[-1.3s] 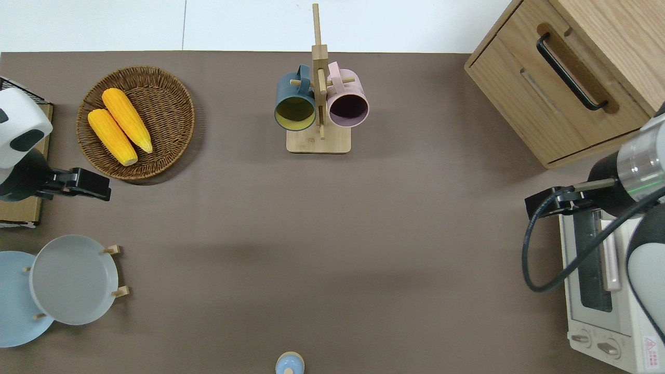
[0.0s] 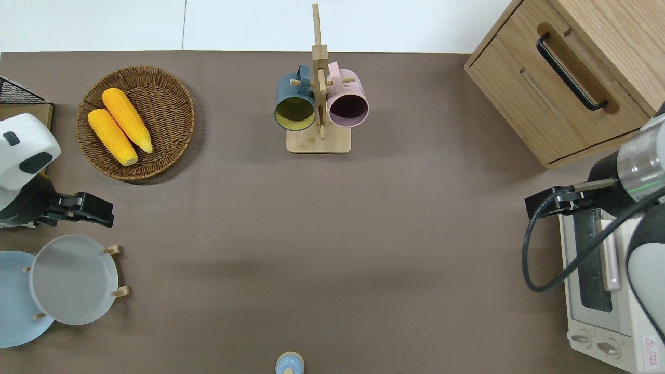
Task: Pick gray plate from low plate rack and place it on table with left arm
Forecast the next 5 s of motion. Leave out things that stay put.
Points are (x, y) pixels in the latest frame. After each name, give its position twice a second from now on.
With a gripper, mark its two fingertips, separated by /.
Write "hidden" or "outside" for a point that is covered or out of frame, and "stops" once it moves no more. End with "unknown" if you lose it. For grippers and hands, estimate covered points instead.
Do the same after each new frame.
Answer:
gray plate: (74, 279) (74, 279) (74, 279) (74, 279) (74, 279) (74, 279) (74, 279) (73, 277) (63, 276) (89, 271) (146, 264)
left gripper: (112, 213)/(112, 220) (118, 241)/(117, 245) (120, 265)/(118, 267) (100, 268)/(98, 271) (80, 271)/(79, 275) (63, 273)/(63, 278) (59, 273)/(62, 278) (55, 271)/(56, 276) (42, 268)/(43, 273) (64, 263)/(65, 269) (121, 259)/(121, 264)

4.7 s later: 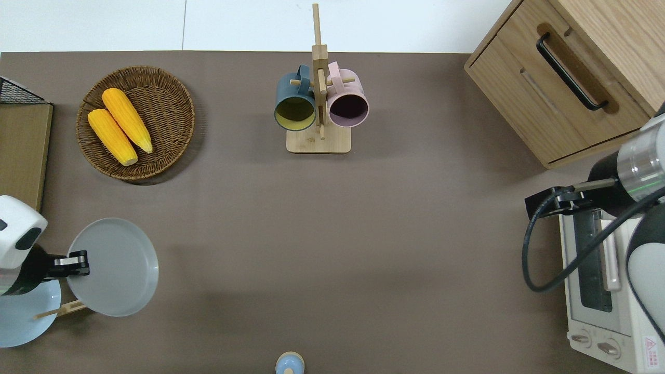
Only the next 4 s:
gray plate: (113, 267) (174, 262) (212, 260) (213, 265) (215, 268) (219, 267) stops
left gripper: (87, 261)/(88, 267) (151, 258)/(150, 262) (190, 257)/(188, 260) (193, 261)/(190, 263) (194, 264)/(191, 266) (193, 264)/(190, 266) (192, 264)/(189, 266) (181, 250)/(178, 253) (142, 217)/(141, 222)

